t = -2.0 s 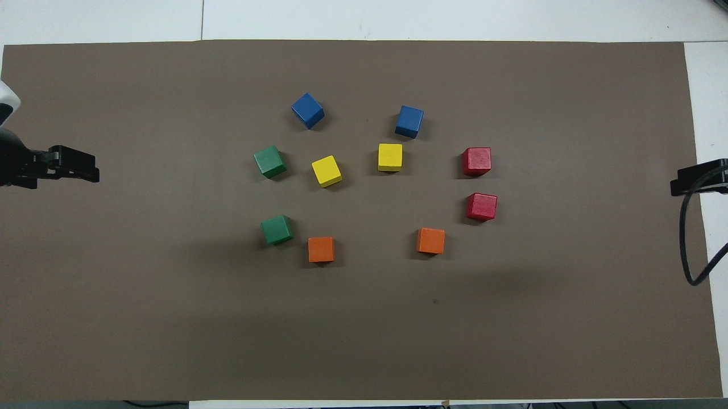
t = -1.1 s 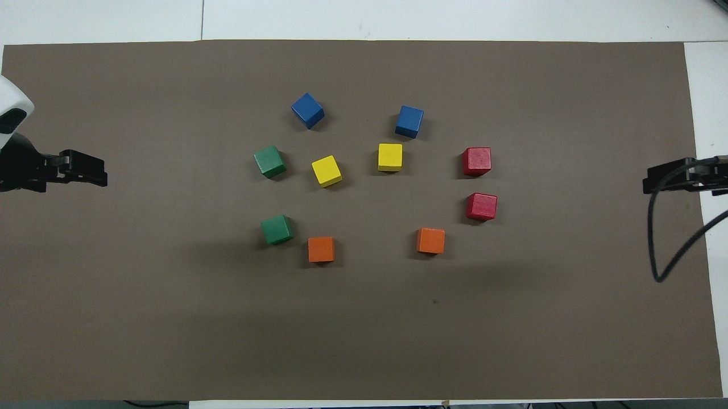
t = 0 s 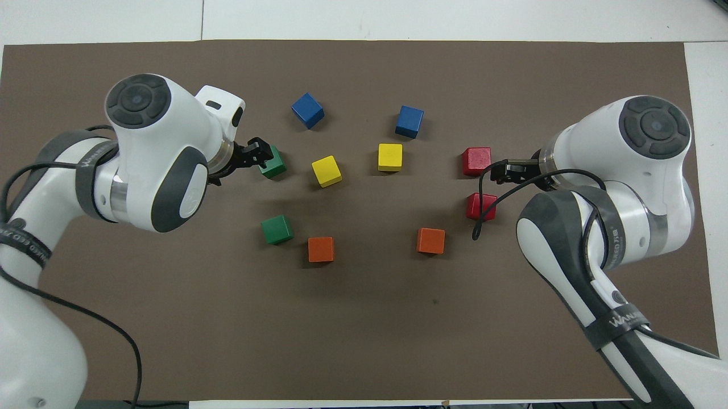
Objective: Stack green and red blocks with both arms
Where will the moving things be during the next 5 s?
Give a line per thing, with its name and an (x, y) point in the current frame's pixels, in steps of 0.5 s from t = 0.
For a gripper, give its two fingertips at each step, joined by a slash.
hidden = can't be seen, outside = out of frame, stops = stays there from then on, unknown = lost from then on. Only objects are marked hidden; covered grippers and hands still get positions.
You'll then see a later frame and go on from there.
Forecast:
green block: (270, 161) (270, 161) (270, 161) (268, 162) (251, 168) (163, 174) (131, 187) (130, 194) (134, 195) stops
red block: (481, 207) (481, 207) (481, 207) (481, 207) (481, 207) (481, 207) (495, 200) (545, 180) (592, 175) (583, 179) (580, 178)
robot's left gripper: (262, 161)/(221, 177) (286, 141)/(249, 159) (287, 152)/(250, 168) (284, 155)/(251, 170) (265, 162)/(244, 171) (170, 171)/(145, 178) (143, 185)/(118, 187) (137, 192)/(114, 196) (143, 193)/(120, 197) stops
robot's right gripper: (547, 182)/(501, 178) (523, 180)/(480, 177) (510, 183)/(468, 180) (506, 198)/(466, 195) (507, 207)/(466, 205) (504, 209)/(466, 207) (498, 206)/(475, 205) (567, 177)/(542, 178) (605, 176)/(581, 179) (597, 179)/(574, 181) (594, 178)/(571, 180)

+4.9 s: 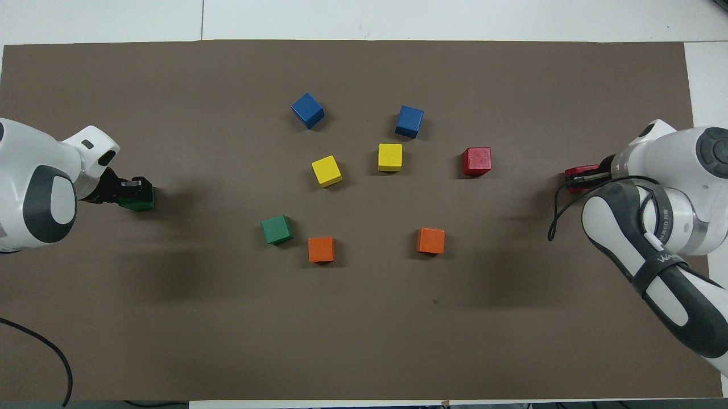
green block: (276, 229) (276, 229) (276, 229) (276, 229) (276, 229) (276, 229) (276, 229) (276, 229) (276, 229) (276, 229) (253, 224)
robot's left gripper: (147, 195)/(125, 198) (148, 189)/(109, 195) (196, 173)/(155, 189) (268, 189)/(228, 207) (283, 212)/(243, 225) (284, 210)/(246, 226) (298, 217)/(260, 232) (299, 220)/(261, 233) (298, 221)/(261, 235) (296, 224)/(261, 237) (273, 220)/(250, 228)
robot's right gripper: (594, 179)/(571, 181) (595, 178)/(572, 180) (604, 178)/(565, 182) (612, 160)/(569, 166) (561, 140)/(513, 147) (523, 132)/(478, 137) (507, 128)/(463, 133) (502, 139)/(461, 141) (500, 145)/(460, 147) (497, 149)/(457, 151) (489, 155)/(458, 156)

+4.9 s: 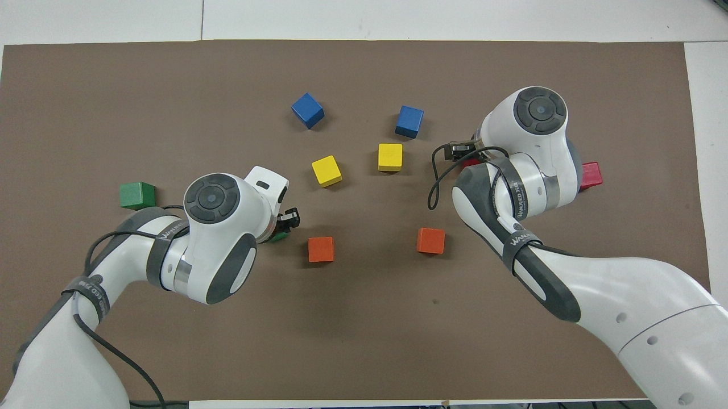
green block: (275, 228) (176, 208) (117, 199) (115, 189) (117, 189) stops
red block: (477, 161) hidden (591, 156) (611, 170) (600, 173) stops
robot's left gripper: (284, 225)/(262, 233) (193, 204)/(168, 211) (134, 200)/(109, 205) (131, 188)/(107, 192) (133, 189)/(109, 192) (133, 191)/(108, 194) (134, 193)/(110, 196) (134, 193)/(110, 197) (139, 193)/(104, 198) (122, 189)/(78, 195) (96, 181)/(46, 190)
robot's right gripper: (493, 154)/(457, 155) (500, 155)/(476, 157) (601, 147)/(575, 152) (622, 159)/(598, 165) (610, 165)/(586, 172) (609, 167)/(585, 173) (609, 167)/(585, 172) (610, 163)/(585, 168) (608, 167)/(584, 172) stops

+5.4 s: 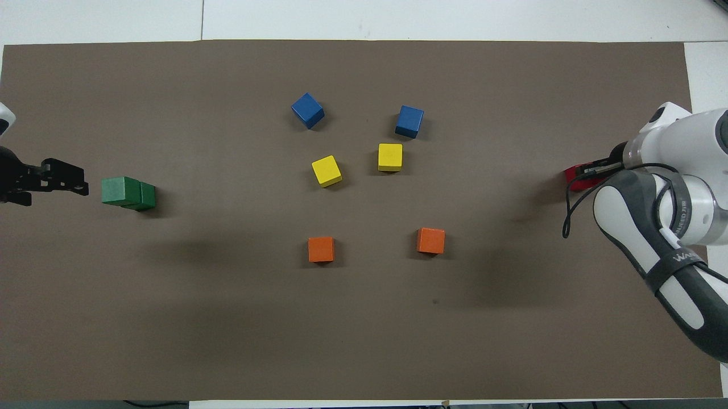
robot's left gripper: (81, 188)/(28, 198) (70, 197)/(14, 208) (84, 190)/(28, 198) (92, 186)/(34, 192) (96, 204)/(40, 210) (87, 196)/(29, 203) (80, 188)/(20, 194) stops
robot's right gripper: (605, 167)/(581, 172) (605, 167)/(581, 172) (605, 167)/(581, 172) (609, 167)/(579, 173) (617, 164)/(575, 173) (609, 151)/(566, 161) (661, 158)/(607, 169) (725, 179)/(659, 190) outside/(679, 198) outside/(687, 206) outside/(682, 211)

